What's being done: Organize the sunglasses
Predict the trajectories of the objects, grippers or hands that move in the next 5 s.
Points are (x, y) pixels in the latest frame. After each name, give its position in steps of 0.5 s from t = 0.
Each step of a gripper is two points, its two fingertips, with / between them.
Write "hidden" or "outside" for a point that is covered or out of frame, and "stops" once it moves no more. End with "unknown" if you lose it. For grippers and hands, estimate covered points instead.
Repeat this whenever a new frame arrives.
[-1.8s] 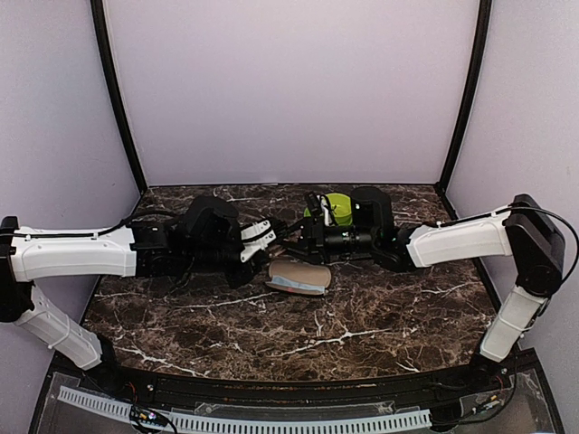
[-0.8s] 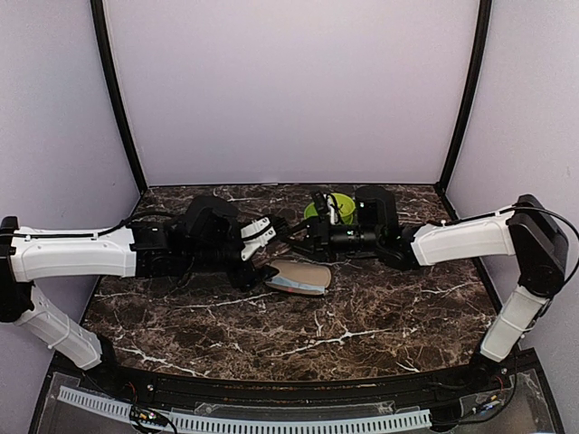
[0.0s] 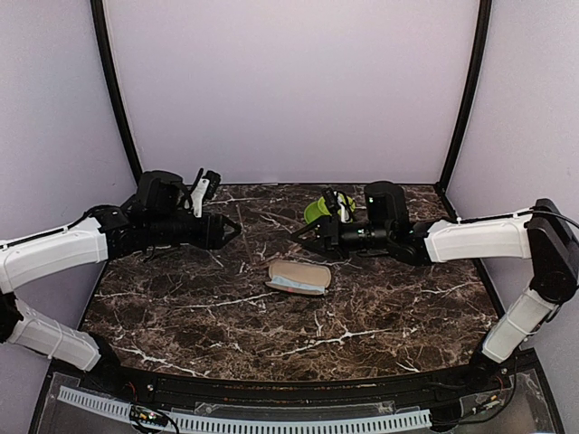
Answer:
robot's left gripper: (225, 227)/(240, 230) (239, 240)/(248, 242) (249, 244)/(255, 245) (258, 249)/(265, 251) (262, 251)/(271, 255) (252, 240)/(268, 248) (255, 244)/(269, 252) (268, 255)/(279, 265) (272, 260)/(282, 272) (265, 260)/(274, 277) (264, 241)/(277, 258)
robot's right gripper: (293, 238)/(301, 244) (294, 238)/(301, 245) (294, 239)/(301, 246) (293, 239)/(299, 246) (291, 242)/(298, 249) (291, 247)/(298, 253) stops

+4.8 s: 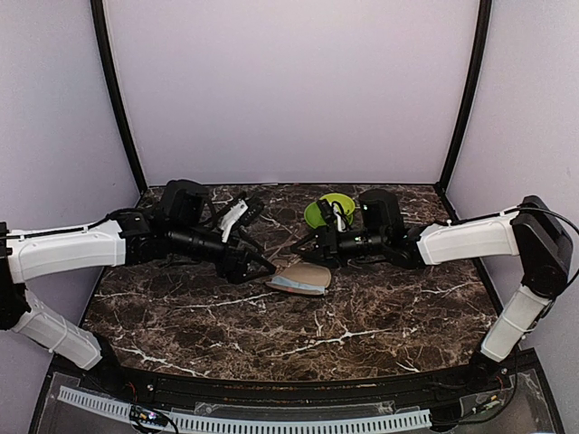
translucent brown sunglasses: (289, 257) (290, 256) (290, 256) (290, 256) (292, 256) (292, 256) (292, 257) (292, 257) (288, 257) (277, 257) (254, 245)
robot's left gripper: (263, 252)/(274, 270) (272, 247)/(284, 262) (282, 261)/(291, 278) (273, 243)/(286, 263) (276, 249)/(290, 271) (279, 258)/(289, 272) (282, 259)/(290, 271) (284, 265)/(289, 273) (282, 265)/(287, 272) (271, 265)/(276, 271) (252, 240)/(259, 243)
robot's right gripper: (293, 250)/(300, 256) (293, 249)/(300, 256) (292, 248)/(299, 254) (293, 249)/(300, 255) (292, 250)/(299, 256) (291, 251)/(297, 258) (290, 252)/(296, 259) (289, 254)/(297, 261) (288, 254)/(300, 264) (294, 244)/(309, 256) (311, 238)/(336, 239)

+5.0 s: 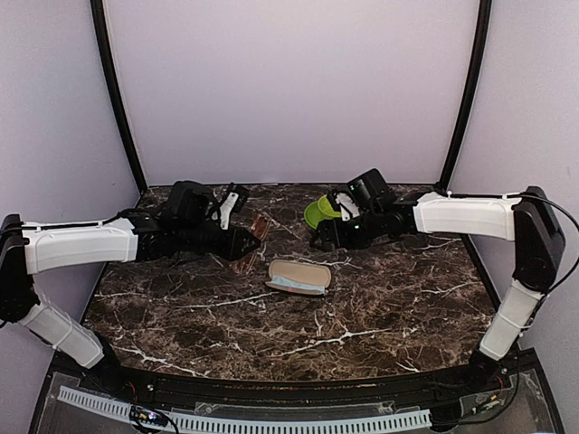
translucent brown sunglasses: (252, 244) (251, 245) (250, 250) (248, 259) (248, 266) (264, 264) (282, 266) (284, 274) (285, 282) (285, 287) (286, 290)
glasses case with light blue cloth: (299, 278) (299, 278) (297, 280) (295, 285) (297, 285) (296, 286) (295, 287) (293, 287) (291, 288) stops
robot's left gripper: (252, 241)/(259, 243) (251, 244)/(259, 246) (252, 244)/(259, 245) (250, 255)/(258, 254) (249, 264)/(256, 261) (267, 262)/(273, 257) (282, 268)/(289, 262) (281, 278)/(289, 272) (283, 285)/(289, 279) (282, 288)/(289, 282) (282, 292)/(290, 287)
robot's right gripper: (311, 244)/(337, 243) (314, 277)/(332, 272) (314, 276)/(325, 272) (307, 281)/(318, 278) (303, 291)/(318, 287) (301, 289)/(316, 286) (297, 287)/(313, 284) (295, 289)/(311, 286) stops

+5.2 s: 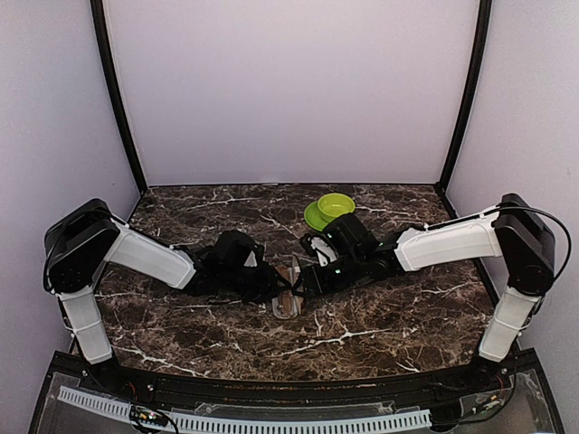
robot's left gripper: (282, 293)/(290, 287) (281, 293)/(291, 286) (280, 292)/(291, 284) (279, 293)/(290, 285) (275, 291)/(290, 283) (276, 287)/(288, 281) (273, 285)/(284, 280) (258, 285)/(271, 278) (269, 293)/(281, 284) (271, 299)/(283, 290) (273, 304)/(284, 295)
robot's right gripper: (293, 292)/(308, 289) (293, 292)/(308, 289) (292, 293)/(308, 290) (291, 293)/(307, 290) (291, 293)/(307, 290) (290, 292)/(306, 288) (290, 292)/(306, 289) (287, 291)/(305, 288) (285, 287)/(305, 284) (282, 283)/(303, 280) (281, 280)/(300, 277)

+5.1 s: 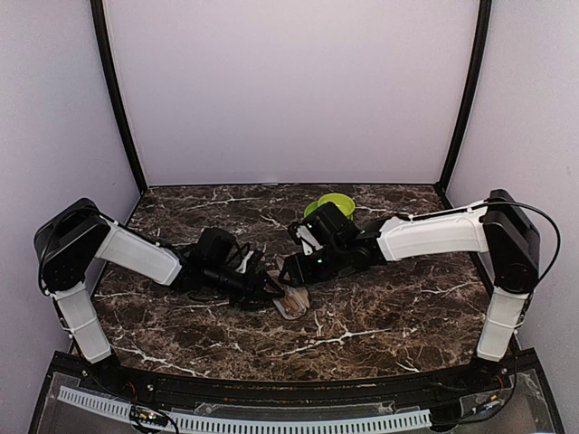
robot's left gripper: (272, 304)/(283, 295) (263, 297)/(276, 289) (253, 284)/(269, 283) (254, 283)/(270, 284) (254, 284)/(270, 286) (250, 286)/(267, 289) (248, 285)/(266, 289) (255, 303)/(273, 315) (259, 304)/(277, 320) (262, 301)/(281, 316) (262, 301)/(281, 317)

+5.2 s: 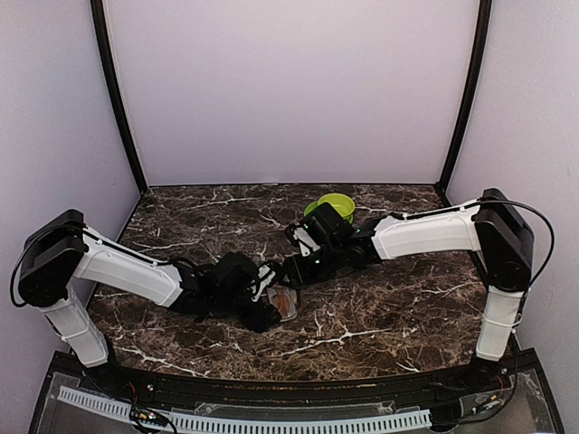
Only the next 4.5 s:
robot's left gripper: (262, 303)/(280, 318) (263, 297)/(282, 312) (252, 286)/(270, 292) (256, 293)/(265, 292) (264, 296)/(270, 295) stops
robot's right gripper: (280, 282)/(297, 279) (280, 282)/(297, 279) (280, 281)/(298, 278) (281, 280)/(297, 277) (282, 280)/(296, 278) (282, 280)/(295, 278) (282, 280)/(294, 278) (282, 279)/(292, 278) (283, 279)/(291, 277) (277, 280)/(284, 279)

